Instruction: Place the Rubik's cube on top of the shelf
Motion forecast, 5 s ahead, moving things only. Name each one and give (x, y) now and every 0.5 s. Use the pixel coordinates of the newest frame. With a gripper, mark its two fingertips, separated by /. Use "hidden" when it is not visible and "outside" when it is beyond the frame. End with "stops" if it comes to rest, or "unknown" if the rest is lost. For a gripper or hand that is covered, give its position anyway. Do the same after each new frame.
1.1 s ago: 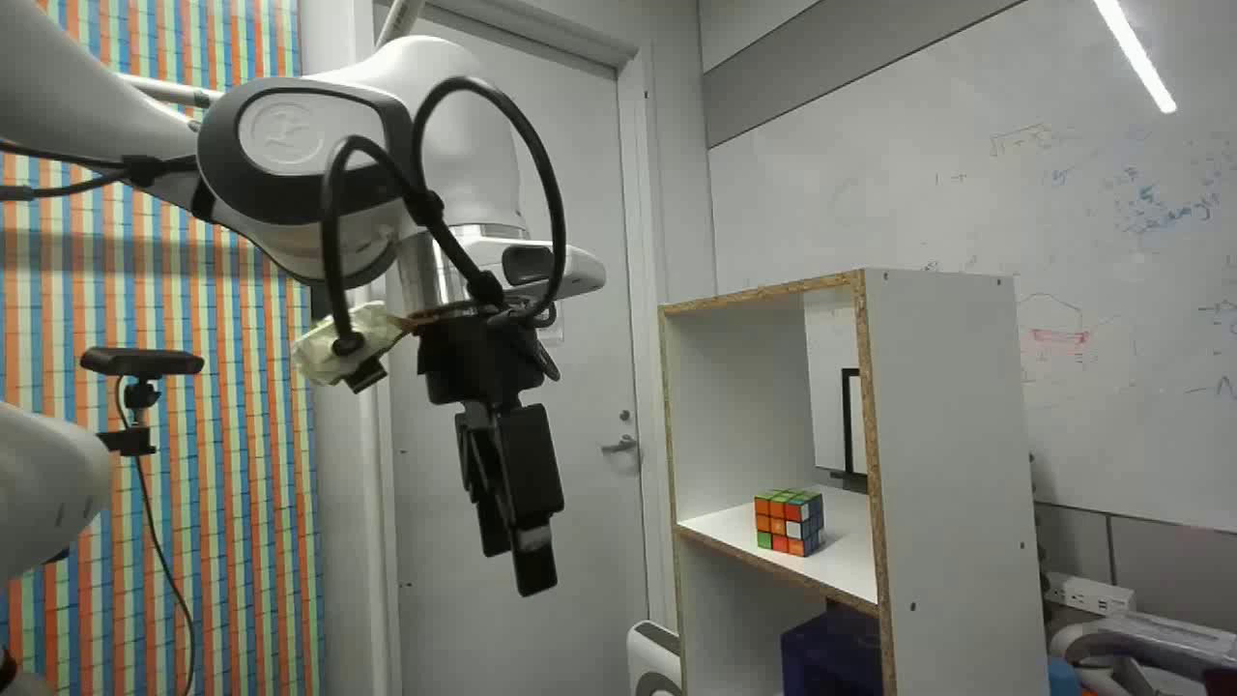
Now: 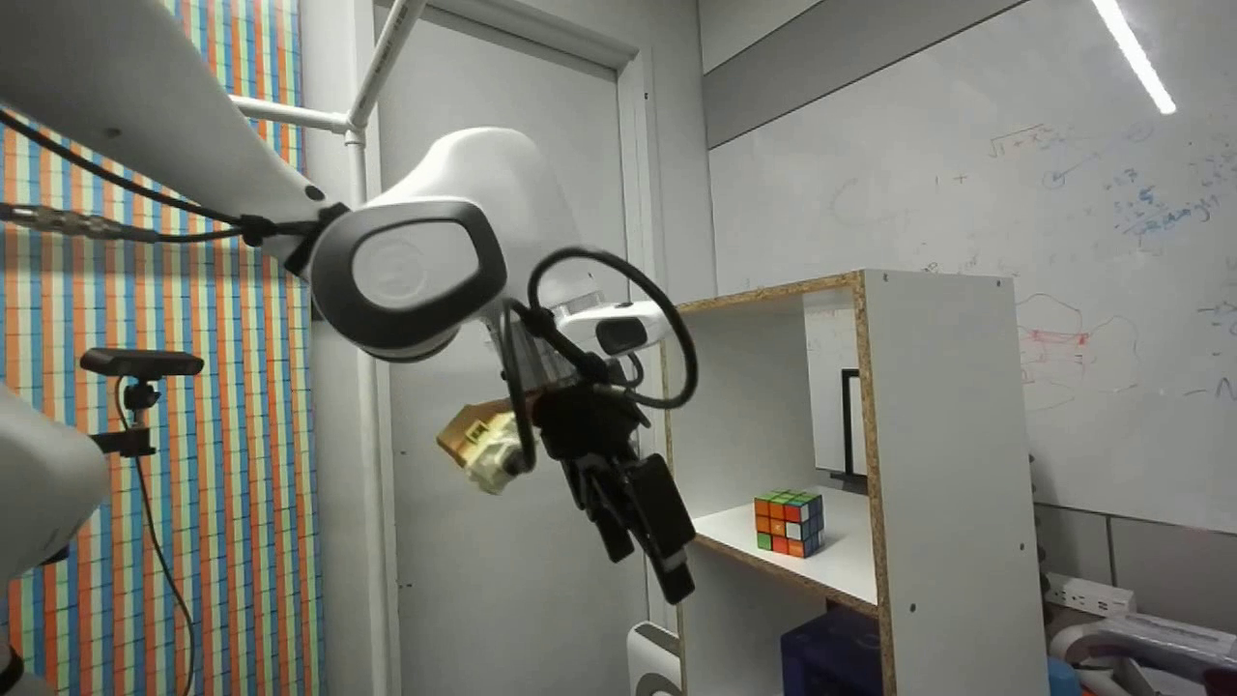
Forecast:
Rubik's cube: (789, 522) (789, 522) (789, 522) (793, 523) (812, 528) (817, 541) (732, 539) (703, 420) (720, 312) (741, 233) (771, 263)
gripper: (678, 589)/(623, 556) (744, 571)/(684, 545) (760, 500)/(710, 480) (810, 517)/(755, 498) (830, 540)/(792, 523) (841, 558)/(801, 537) (741, 570)/(710, 544) (712, 441)/(688, 421) (687, 299)/(676, 285) (753, 246)/(749, 235) (776, 266)/(775, 251)

